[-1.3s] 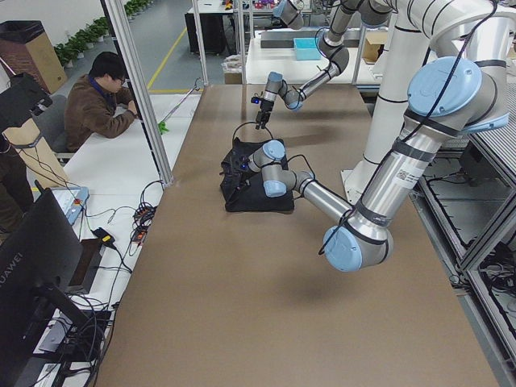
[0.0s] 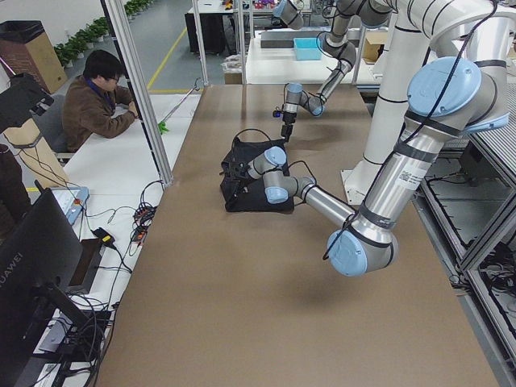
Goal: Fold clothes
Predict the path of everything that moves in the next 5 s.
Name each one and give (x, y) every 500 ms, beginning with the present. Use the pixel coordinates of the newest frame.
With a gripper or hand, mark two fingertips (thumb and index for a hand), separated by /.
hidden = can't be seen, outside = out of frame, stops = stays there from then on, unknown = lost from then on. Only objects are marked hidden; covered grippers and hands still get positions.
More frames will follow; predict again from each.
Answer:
left gripper: (234, 196)/(240, 196) (236, 192)/(242, 192) (239, 188)/(245, 189) (241, 184)/(247, 185) stops
right gripper: (282, 142)/(288, 142) (281, 142)/(286, 142) (279, 142)/(284, 142) (278, 142)/(283, 143) (275, 141)/(280, 142) (275, 140)/(279, 141) (276, 139)/(281, 140) (278, 140)/(282, 141) (280, 141)/(283, 142) (285, 141)/(288, 141) (292, 138)/(294, 138)
hand on the left: (132, 107)/(135, 111) (132, 107)/(136, 111) (133, 107)/(136, 110) (133, 105)/(136, 108) (129, 92)/(133, 93) (95, 65)/(97, 62) (24, 20)/(19, 11) outside outside outside outside

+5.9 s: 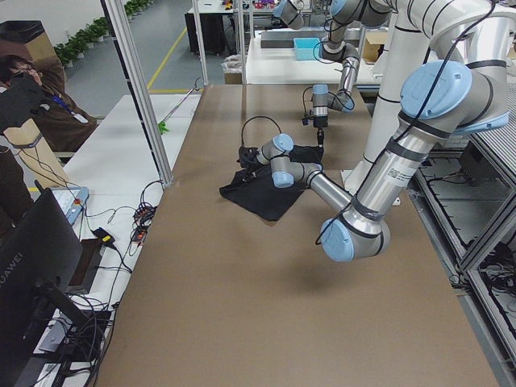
left gripper: (244, 181)/(248, 181) (241, 185)/(246, 185) (246, 190)/(252, 191) (253, 200)/(260, 201) (262, 214)/(269, 216) (267, 221)/(273, 222) (269, 223)/(275, 224) (272, 225)/(276, 226) (267, 221)/(271, 223) (261, 217)/(264, 219) (255, 212)/(258, 214)
right gripper: (319, 147)/(322, 147) (325, 154)/(327, 154) (307, 151)/(311, 151) (289, 147)/(294, 147) (283, 148)/(286, 148) (280, 148)/(283, 148) stops

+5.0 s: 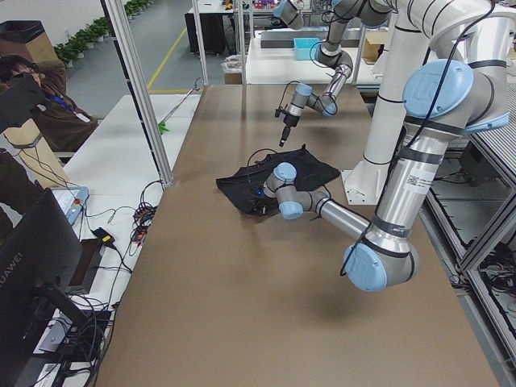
black T-shirt: (275, 180) (267, 180) (261, 181) (258, 182) stops
left gripper: (254, 212)/(257, 214) (231, 202)/(235, 204) (214, 196)/(218, 197) (209, 195)/(213, 196) (204, 194)/(208, 195) (203, 191)/(207, 192) (203, 187)/(207, 188) stops
right gripper: (280, 147)/(282, 147) (280, 147)/(282, 147) (279, 147)/(282, 148) (278, 147)/(281, 148) (277, 147)/(280, 148) (267, 151)/(271, 152) (257, 154)/(262, 155) (248, 158)/(252, 159) stops

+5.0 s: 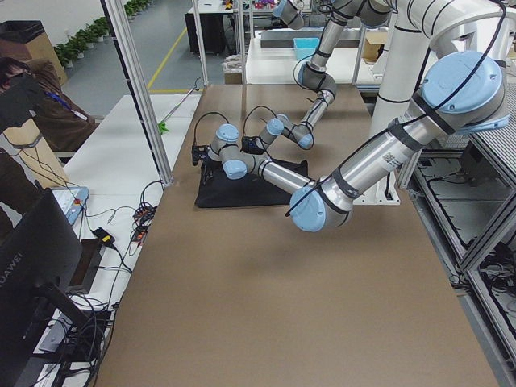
right gripper: (247, 161)/(251, 162) (244, 157)/(248, 158) (242, 154)/(246, 155) (240, 151)/(244, 152) (238, 149)/(242, 150) (238, 155)/(242, 156) (237, 155)/(241, 156) (235, 148)/(239, 149) (233, 141)/(237, 142) (242, 148)/(247, 149) (252, 157)/(257, 158)

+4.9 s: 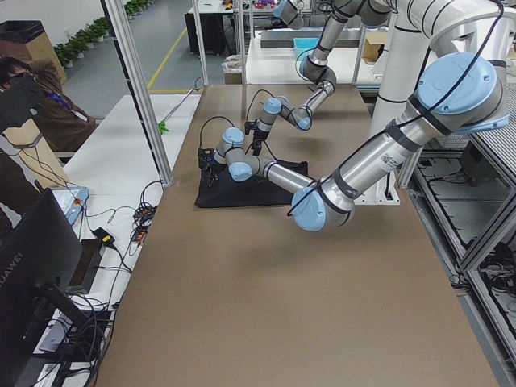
right gripper: (252, 156)/(257, 157) (253, 159)/(258, 160) (255, 162)/(259, 163) (256, 161)/(260, 162) (261, 155)/(266, 155) (264, 153)/(270, 152) (266, 155)/(271, 155) (267, 157)/(272, 158) (269, 158)/(273, 159) (272, 157)/(276, 158) (277, 154)/(282, 155)

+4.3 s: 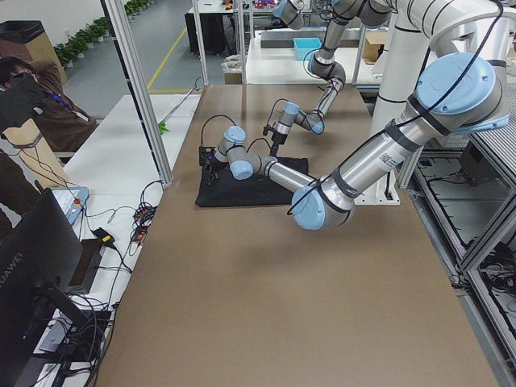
left gripper: (207, 185)/(211, 185) (207, 184)/(211, 185) (207, 184)/(211, 185) (207, 184)/(211, 185) (207, 185)/(211, 186) (206, 186)/(210, 187) (206, 186)/(210, 187) (206, 186)/(210, 186) (222, 189)/(226, 189) (250, 194)/(255, 195) (278, 200)/(284, 201)
right gripper: (270, 158)/(274, 159) (275, 155)/(280, 156) (281, 153)/(286, 153) (286, 156)/(291, 156) (291, 163)/(295, 164) (293, 167)/(296, 168) (293, 168)/(296, 169) (293, 165)/(296, 166) (292, 163)/(296, 163) (291, 161)/(295, 162) (290, 159)/(294, 160)
hand on the left: outside outside (73, 92)/(78, 97) (88, 96)/(95, 101) (114, 103)/(122, 107) (118, 108)/(126, 112) (115, 110)/(121, 115) (119, 109)/(125, 115) (123, 108)/(129, 114) (127, 106)/(133, 113) (130, 105)/(136, 111)
hand on the right: outside outside (83, 79)/(82, 72) (96, 86)/(96, 83) (117, 98)/(120, 101) (119, 104)/(123, 111) (115, 107)/(119, 115) (119, 107)/(123, 114) (122, 106)/(127, 113) (125, 105)/(130, 111) (128, 103)/(134, 109)

